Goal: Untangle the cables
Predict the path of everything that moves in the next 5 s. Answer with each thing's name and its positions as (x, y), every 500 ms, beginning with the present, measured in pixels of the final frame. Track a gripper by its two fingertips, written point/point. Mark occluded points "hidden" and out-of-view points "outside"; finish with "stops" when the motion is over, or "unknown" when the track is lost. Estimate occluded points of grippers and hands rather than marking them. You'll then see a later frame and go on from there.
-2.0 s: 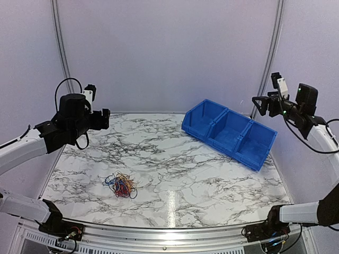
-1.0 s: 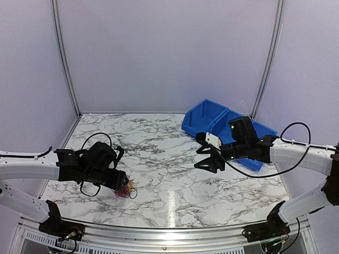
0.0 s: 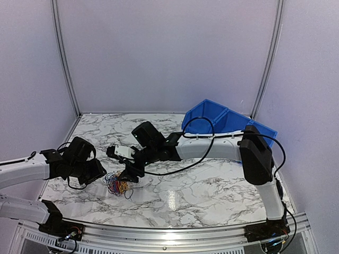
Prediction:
blue cable: (109, 181) (109, 181) (109, 181) (109, 180) (101, 128) (100, 128) (120, 140) (138, 144) (144, 146) (146, 140) (147, 138)
robot's left gripper: (97, 177)/(106, 172) (99, 175)/(104, 172) (104, 178)/(108, 175) (105, 174)/(106, 174) (92, 119)/(92, 119) (90, 120)/(90, 120) (112, 132)/(112, 132) (133, 134)/(133, 134) (137, 137)/(138, 137) (136, 136)/(141, 136) (138, 131)/(143, 130)
robot's right gripper: (118, 180)/(120, 163) (119, 192)/(121, 177) (118, 191)/(120, 178) (119, 186)/(119, 185) (118, 186)/(119, 186) (124, 183)/(125, 167) (147, 146)/(150, 138) (144, 137)/(147, 130) (145, 140)/(145, 140) (146, 136)/(146, 136) (144, 136)/(145, 136)

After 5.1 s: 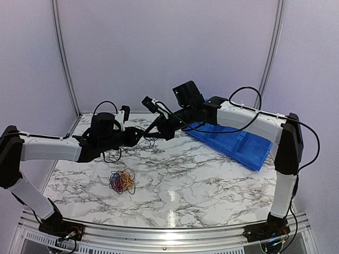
blue cable: (147, 138) (153, 137) (159, 138) (165, 144) (164, 145) (163, 145) (156, 125) (155, 126) (155, 129) stops
robot's left gripper: (140, 132)/(143, 132) (117, 136)/(117, 136) (108, 127)/(119, 124) (145, 116)/(154, 124) (154, 135)/(160, 142) (157, 133)/(157, 134) (141, 110)/(141, 110) (142, 113)/(142, 113) (146, 117)/(147, 117) stops
robot's right gripper: (145, 135)/(145, 135) (154, 128)/(154, 128) (164, 135)/(164, 135) (168, 139)/(168, 139) (167, 140)/(167, 140) (165, 139)/(165, 139) (183, 148)/(184, 147) (185, 133)/(187, 128) (174, 138)/(174, 129) (168, 143)/(167, 133) (165, 141)/(164, 135)

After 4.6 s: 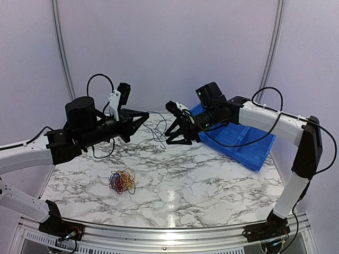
blue cable: (157, 130) (156, 130) (153, 128) (146, 120) (178, 103) (196, 89) (195, 91) (196, 83) (204, 84) (204, 96) (201, 110)
robot's left gripper: (148, 115)/(148, 115) (148, 116)/(148, 116) (128, 102)/(128, 102) (113, 110)/(113, 110) (131, 125)/(134, 127) (146, 127)/(158, 136) (141, 125)/(153, 133) (135, 124)/(148, 131) stops
robot's right gripper: (167, 142)/(165, 136) (164, 139)/(164, 136) (173, 143)/(173, 143) (192, 120)/(192, 120) (205, 93)/(205, 93) (210, 66)/(210, 66) (208, 73)/(209, 73) (212, 64)/(212, 64) (217, 58)/(217, 58) (220, 86)/(220, 86) (213, 105)/(213, 105)

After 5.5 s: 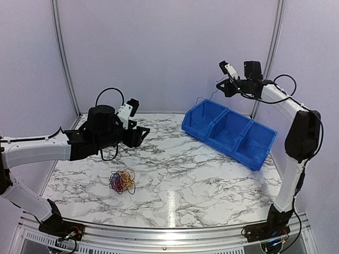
blue cable: (203, 103) (205, 108) (209, 111) (205, 116) (203, 120) stops
robot's left gripper: (135, 124)/(148, 130) (136, 124)/(149, 130) (136, 124)/(149, 131) (137, 124)/(149, 131) (137, 125)/(150, 132) (132, 124)/(146, 130) (113, 145)/(127, 147) (104, 167)/(118, 167) (105, 166)/(118, 165) (112, 171)/(124, 170) (115, 174)/(128, 174)
robot's right gripper: (216, 87)/(216, 87) (222, 92)/(222, 92) (222, 94)/(222, 94) (213, 105)/(213, 105) (212, 110)/(216, 109) (220, 98)/(225, 96) (171, 142)/(173, 136) (140, 165)/(142, 162) (134, 174)/(137, 172) (133, 174)/(133, 174) (133, 175)/(133, 175)

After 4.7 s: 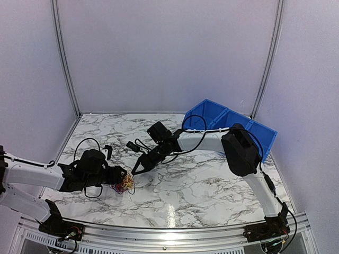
tangled multicolored cable bundle: (122, 181) (122, 179) (121, 176) (118, 177) (117, 177) (117, 178) (117, 178) (115, 180) (114, 181) (110, 182) (109, 182)
red cable: (122, 181) (124, 175) (126, 146) (135, 142) (142, 157) (144, 155) (148, 140) (167, 106) (174, 108) (168, 135) (167, 157)
robot's left gripper: (114, 172)/(126, 172) (115, 173)/(127, 172) (112, 169)/(124, 167) (109, 170)/(121, 168) (104, 157)/(118, 157) (127, 155)/(140, 160) (128, 160)/(133, 163) (124, 169)/(126, 170) (123, 168)/(126, 169) (118, 169)/(120, 170) (115, 166)/(117, 167)
robot's right gripper: (133, 174)/(133, 174) (132, 169)/(132, 169) (135, 124)/(135, 124) (155, 108)/(155, 108) (171, 145)/(171, 145) (172, 142)/(172, 142) (173, 119)/(173, 119) (208, 53)/(208, 53) (256, 28)/(256, 28) (228, 64)/(228, 64) (209, 149)/(208, 137)

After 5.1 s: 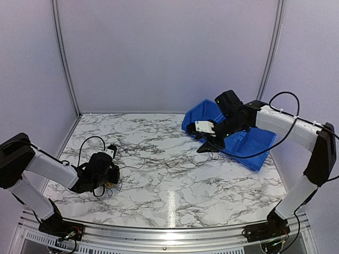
red cable: (167, 163) (165, 163) (165, 162) (165, 160) (168, 127) (184, 99) (202, 102) (220, 104) (238, 110) (232, 122) (227, 132)
robot's left gripper: (115, 167)/(117, 168) (115, 170)/(119, 171) (117, 170)/(121, 171) (117, 170)/(122, 170) (120, 169)/(124, 170) (120, 169)/(124, 169) (117, 160)/(126, 162) (113, 150)/(123, 151) (110, 149)/(121, 151) stops
robot's right gripper: (197, 152)/(196, 139) (168, 160)/(167, 148) (161, 164)/(162, 154) (159, 158)/(159, 158) (166, 83)/(166, 83) (191, 55)/(191, 55) (209, 64)/(209, 63) (229, 73)/(229, 73) (250, 81)/(250, 81) (238, 98)/(238, 98) (232, 115)/(235, 114)

